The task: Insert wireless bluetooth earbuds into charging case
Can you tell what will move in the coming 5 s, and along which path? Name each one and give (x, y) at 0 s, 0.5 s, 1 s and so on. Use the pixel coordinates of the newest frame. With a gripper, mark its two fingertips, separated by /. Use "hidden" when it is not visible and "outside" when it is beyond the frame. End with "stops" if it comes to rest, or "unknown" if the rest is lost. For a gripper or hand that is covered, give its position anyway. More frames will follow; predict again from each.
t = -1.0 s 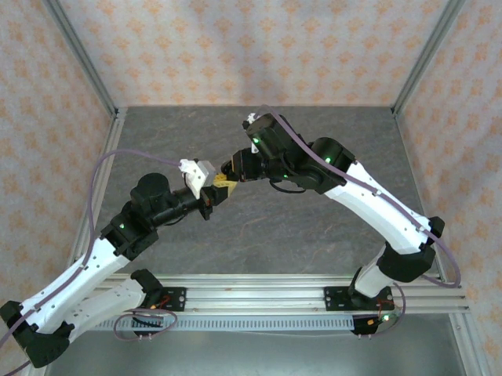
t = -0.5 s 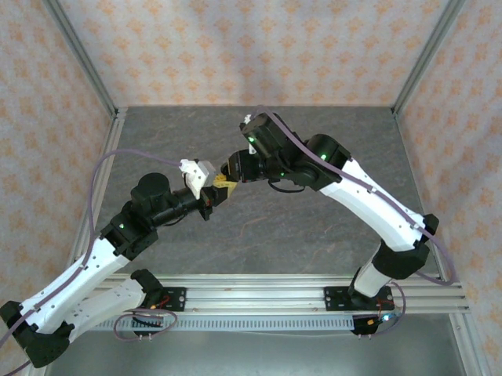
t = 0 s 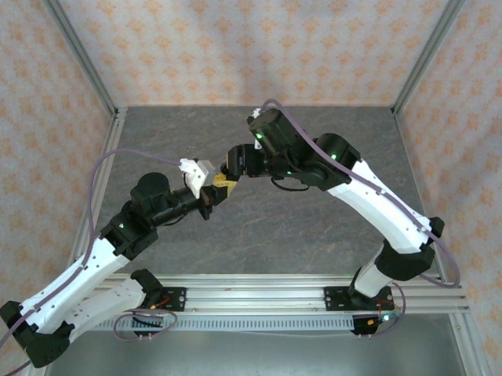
black round charging case: (228, 169) (230, 156) (233, 152) (236, 148) (238, 145) (242, 146) (247, 148) (252, 154) (254, 158) (253, 167) (260, 169)
robot's left gripper: (232, 180)/(233, 181) (233, 167)/(233, 168) (236, 162)/(237, 162) (239, 158)/(240, 159) (238, 149)/(246, 155) (244, 149)/(247, 151) (249, 155)/(251, 157) (254, 162)/(255, 165) (256, 166)/(257, 169) (254, 175)/(255, 177) (257, 179)/(258, 182)
robot's right gripper: (230, 164)/(245, 159) (235, 155)/(250, 158) (228, 152)/(241, 157) (234, 149)/(241, 153) (237, 147)/(243, 150) (239, 143)/(246, 147) (267, 129)/(277, 133) (255, 155)/(257, 156) (253, 150)/(255, 150) (262, 141)/(264, 140) (253, 148)/(256, 148)

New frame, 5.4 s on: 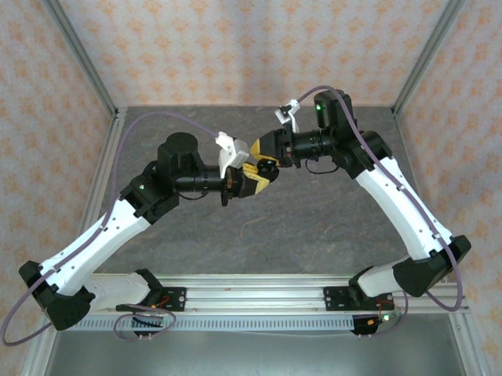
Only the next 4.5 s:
black round charging case: (267, 170) (265, 167) (256, 170) (271, 170) (287, 170) stops
robot's left gripper: (266, 177)/(267, 180) (265, 173)/(266, 175) (253, 175)/(255, 177) (249, 181)/(251, 182) (285, 174)/(287, 174) (292, 168)/(302, 169) (248, 136)/(272, 143) (163, 154)/(192, 157) (148, 178)/(177, 176) (149, 174)/(177, 172)
robot's right gripper: (251, 156)/(253, 157) (254, 151)/(256, 152) (269, 150)/(274, 150) (321, 170)/(336, 177) (336, 177)/(361, 185) (346, 177)/(376, 184) (347, 177)/(376, 184) (343, 171)/(372, 176) (349, 176)/(376, 182) (345, 171)/(372, 176)

